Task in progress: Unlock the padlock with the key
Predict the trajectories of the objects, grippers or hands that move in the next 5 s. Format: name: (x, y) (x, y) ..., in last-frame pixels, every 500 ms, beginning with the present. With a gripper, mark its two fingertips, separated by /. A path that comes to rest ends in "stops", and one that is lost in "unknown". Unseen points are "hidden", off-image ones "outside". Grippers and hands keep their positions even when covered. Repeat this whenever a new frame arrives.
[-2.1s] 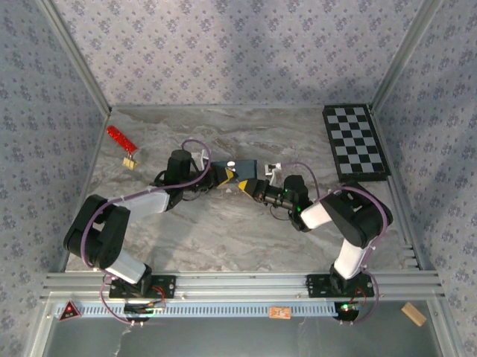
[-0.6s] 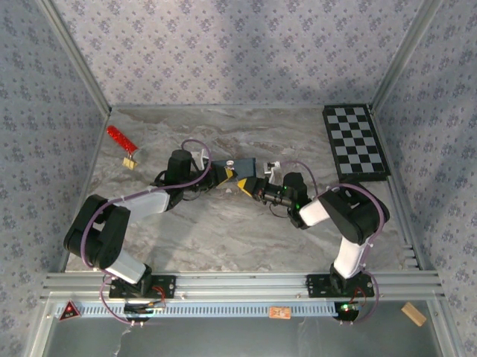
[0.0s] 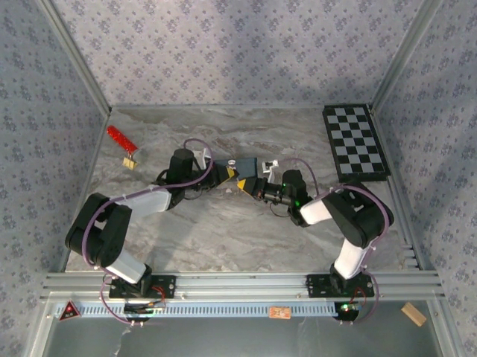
blue Starry Night tin box: (236, 170) (237, 171) (238, 172) (239, 171) (239, 170) (239, 170) (239, 171) (242, 173) (244, 176) (245, 179) (245, 181)
small dark padlock: (233, 172) (235, 173) (236, 174) (237, 174) (237, 172) (237, 172) (238, 173) (239, 180) (240, 189) (243, 200) (243, 202)
small silver key: (238, 181) (240, 181) (242, 182) (242, 182) (242, 180) (243, 180) (243, 181) (243, 188) (245, 199) (247, 210) (247, 212)
robot's left gripper: (233, 175)/(233, 175) (234, 176)/(235, 176) (235, 178)/(236, 177) (236, 179)/(237, 178) (236, 176)/(236, 176) (238, 176)/(238, 176) (237, 178)/(237, 178) (238, 182)/(239, 182) (239, 193)/(239, 193) (242, 205)/(242, 205) (242, 206)/(243, 206)
robot's right gripper: (238, 184)/(238, 184) (241, 184)/(242, 184) (243, 185)/(244, 185) (245, 186)/(245, 186) (242, 183)/(242, 183) (247, 182)/(247, 182) (245, 184)/(245, 185) (245, 190)/(245, 190) (245, 203)/(245, 203) (248, 214)/(248, 214) (249, 214)/(249, 214)

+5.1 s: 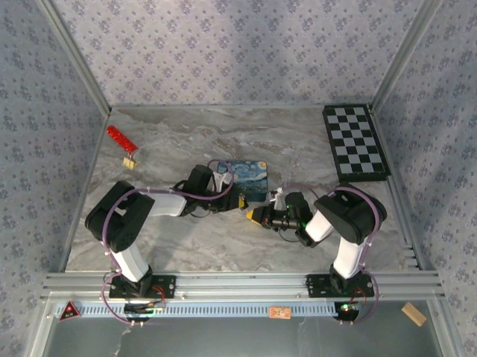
blue Starry Night tin box: (245, 181) (246, 180) (246, 180) (247, 179) (248, 179) (250, 178) (250, 177) (250, 176) (250, 176) (249, 174) (246, 169)
small dark padlock: (243, 202) (243, 202) (244, 201) (245, 200) (246, 198) (247, 196) (248, 193) (248, 192) (247, 191) (247, 187) (244, 178)
small silver key: (247, 212) (248, 212) (248, 211) (250, 210) (250, 208) (252, 204) (253, 201) (253, 200) (253, 199) (253, 194) (251, 184)
robot's left gripper: (242, 206)/(242, 206) (243, 205)/(243, 205) (243, 205)/(243, 205) (243, 205)/(244, 205) (244, 202)/(245, 202) (247, 201)/(247, 201) (248, 196)/(248, 196) (247, 195)/(248, 195) (247, 194)/(247, 194) (247, 191)/(247, 191) (245, 183)/(245, 183)
robot's right gripper: (248, 214)/(248, 215) (249, 214)/(249, 214) (250, 213)/(250, 213) (250, 212)/(251, 213) (251, 209)/(251, 209) (254, 208)/(254, 208) (254, 203)/(254, 203) (254, 202)/(254, 202) (255, 201)/(255, 201) (255, 196)/(255, 196) (253, 186)/(254, 186)

